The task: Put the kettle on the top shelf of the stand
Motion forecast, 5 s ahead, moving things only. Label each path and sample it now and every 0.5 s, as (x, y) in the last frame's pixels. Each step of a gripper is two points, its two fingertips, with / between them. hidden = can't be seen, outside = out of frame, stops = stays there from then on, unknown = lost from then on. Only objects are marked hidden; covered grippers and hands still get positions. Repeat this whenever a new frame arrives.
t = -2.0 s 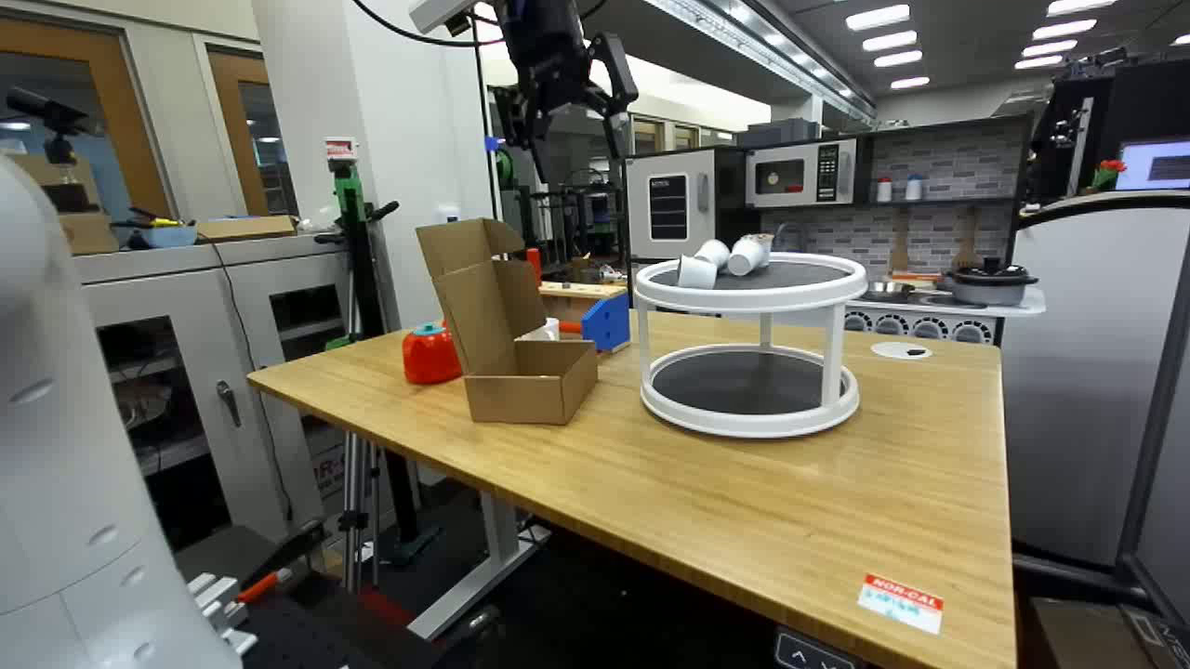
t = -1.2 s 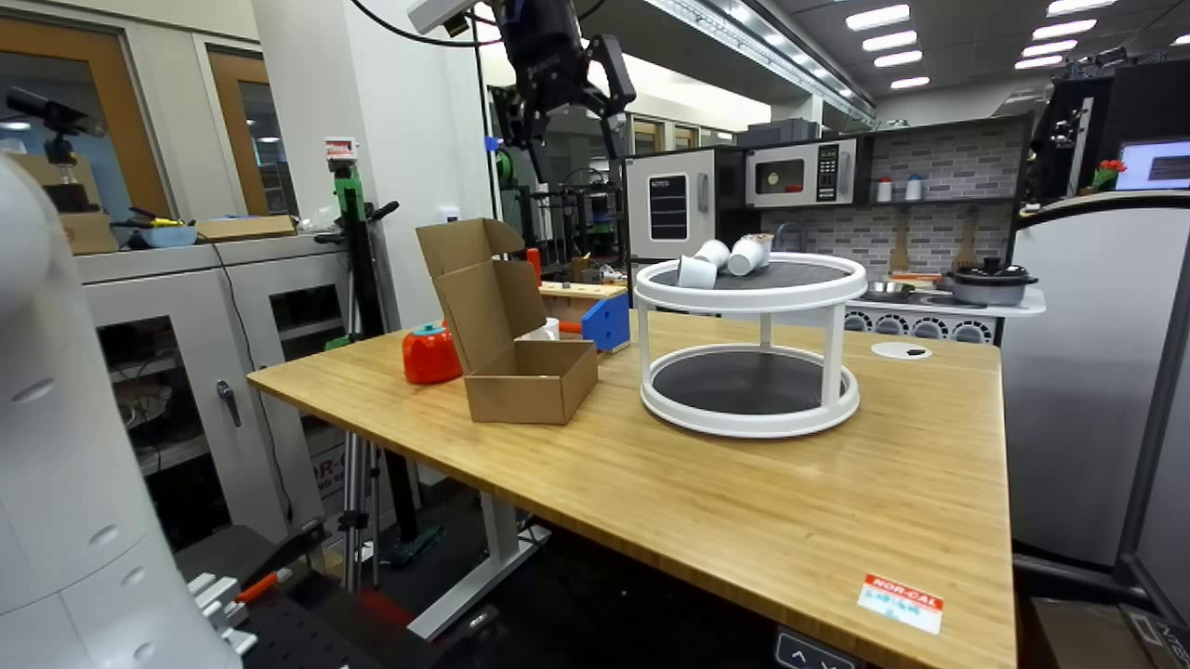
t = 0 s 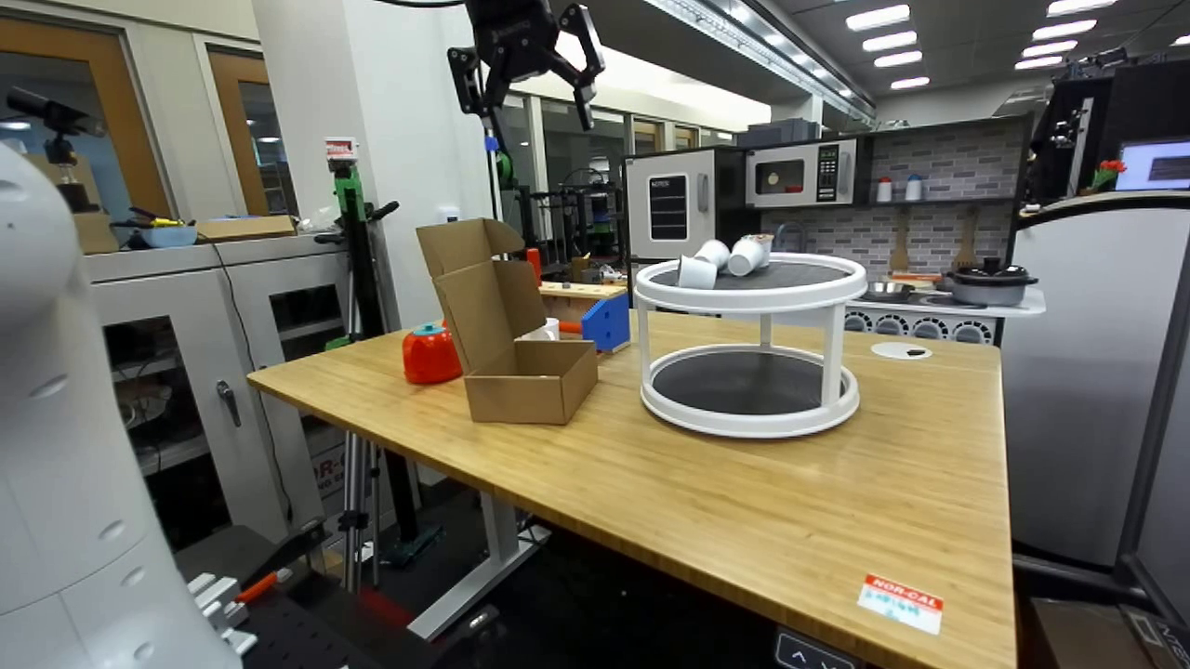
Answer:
gripper: (580, 132)/(507, 152) (521, 176)/(440, 192) (470, 197)/(379, 208) (450, 205)/(355, 215) (448, 208)/(353, 217) (326, 229)/(230, 228) (257, 229)/(161, 226) (260, 231)/(165, 227) (247, 258)/(147, 255) (235, 275)/(137, 271) (282, 301)/(194, 297)

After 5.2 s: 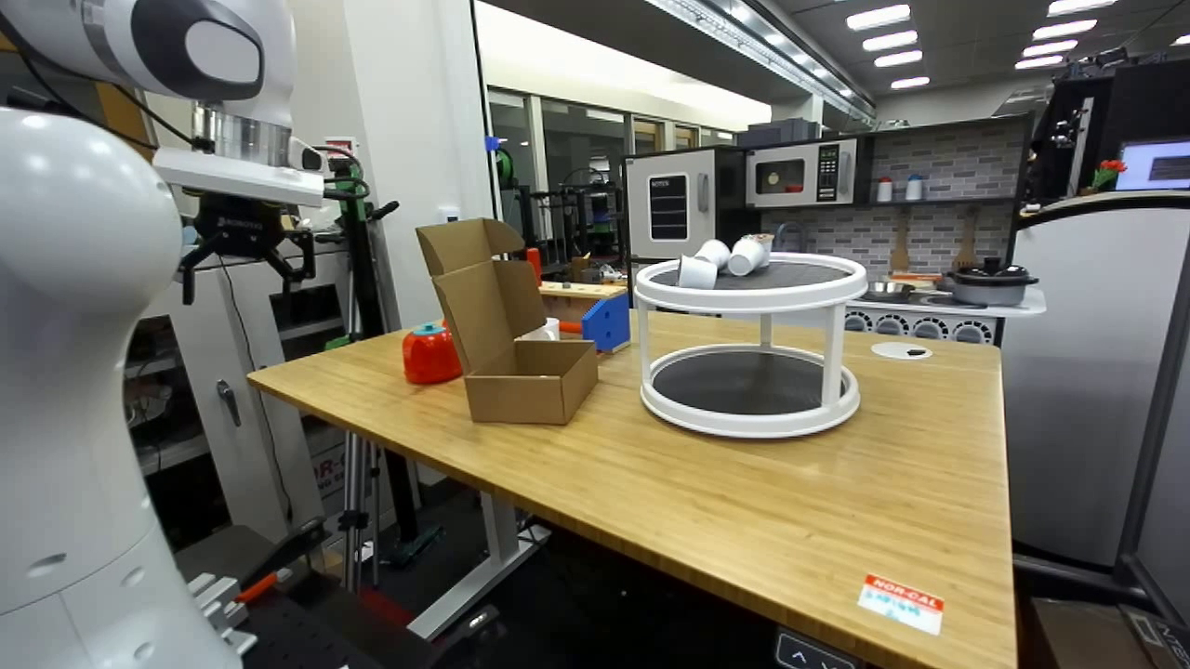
gripper: (281, 309)/(194, 303) (275, 304)/(188, 300) (297, 302)/(213, 299) (321, 295)/(242, 293) (302, 281)/(225, 281) (324, 228)/(258, 240) (348, 193)/(289, 208) (321, 174)/(257, 181) stops

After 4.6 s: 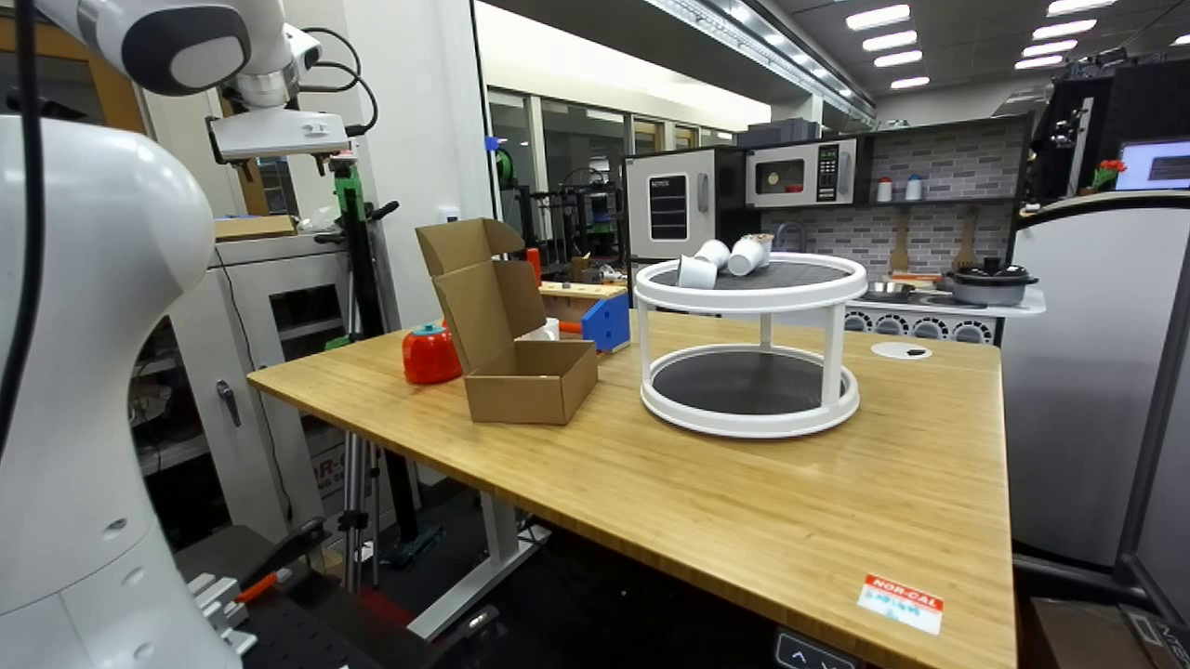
gripper: (320, 174)/(256, 180) (331, 176)/(269, 184) (352, 191)/(293, 199) (381, 194)/(324, 201) (386, 189)/(330, 196) (388, 194)/(332, 201) (393, 225)/(336, 227) (371, 248)/(314, 245) (408, 278)/(354, 276) (400, 303)/(346, 299) (400, 312)/(347, 306)

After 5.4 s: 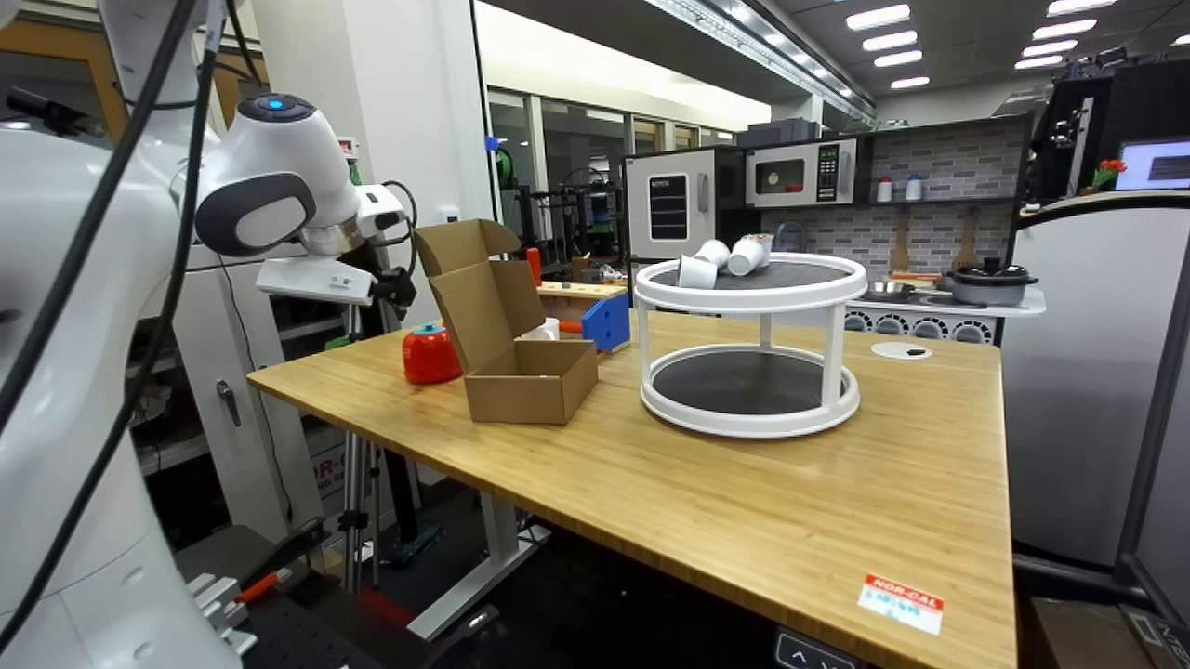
gripper: (400, 316)/(348, 310) (402, 317)/(349, 311) (433, 326)/(383, 320) (395, 343)/(341, 337) (412, 348)/(360, 342) (410, 355)/(358, 349) (427, 355)/(376, 351) (428, 349)/(375, 347) stops

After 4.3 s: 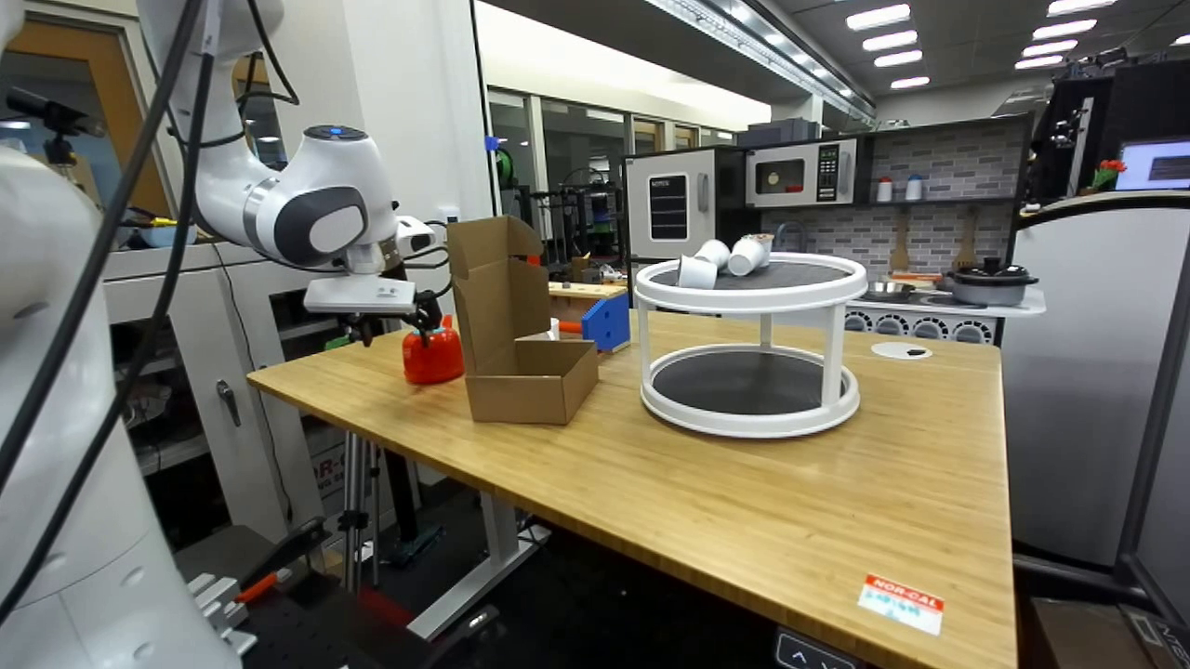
gripper: (425, 344)/(372, 344) (423, 348)/(370, 348) (422, 341)/(370, 341) (432, 345)/(380, 347) (431, 346)/(380, 347) (431, 346)/(379, 347) (429, 344)/(378, 344) (443, 353)/(392, 351) (444, 356)/(393, 354) (435, 361)/(402, 360) (422, 364)/(414, 364)

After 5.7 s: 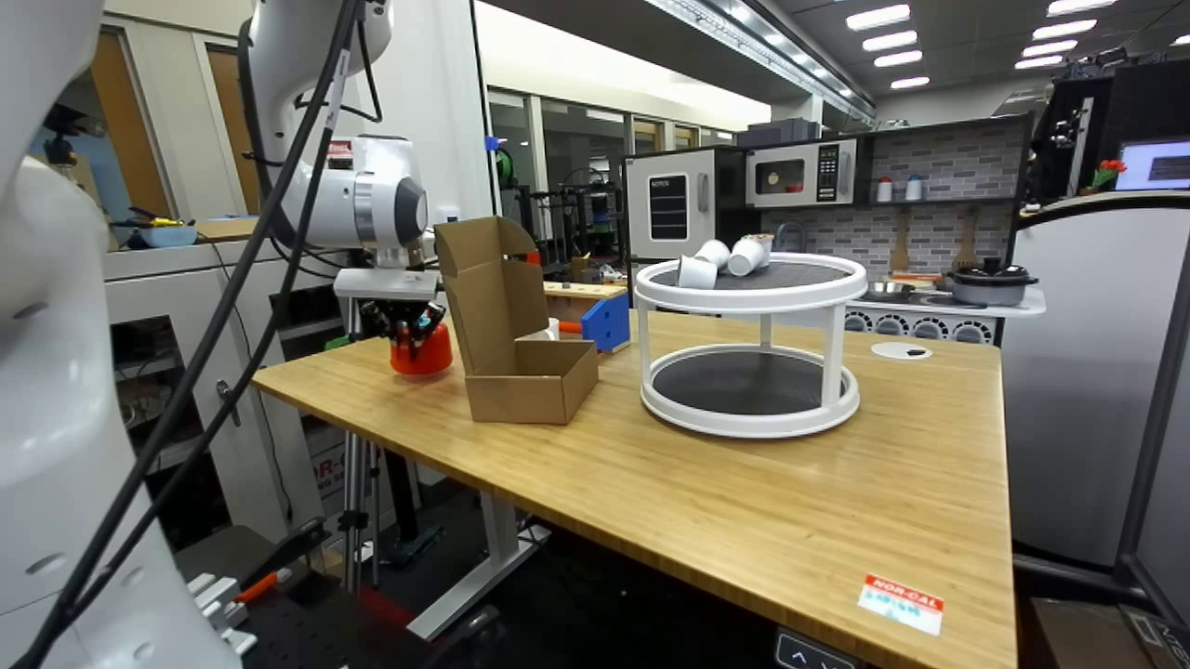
red toy kettle: (420, 346) (423, 323) (417, 296) (418, 262) (434, 229) (454, 198) (483, 172) (505, 167) (511, 198) (518, 209) (552, 223)
gripper: (413, 356)/(404, 356) (416, 335)/(407, 335) (414, 311)/(406, 312) (402, 273)/(394, 274) (421, 239)/(413, 240) (460, 210)/(452, 212) (487, 176)/(478, 179) (505, 159)/(496, 162) (489, 219)/(481, 220) (489, 225)/(482, 225) (519, 240)/(513, 239)

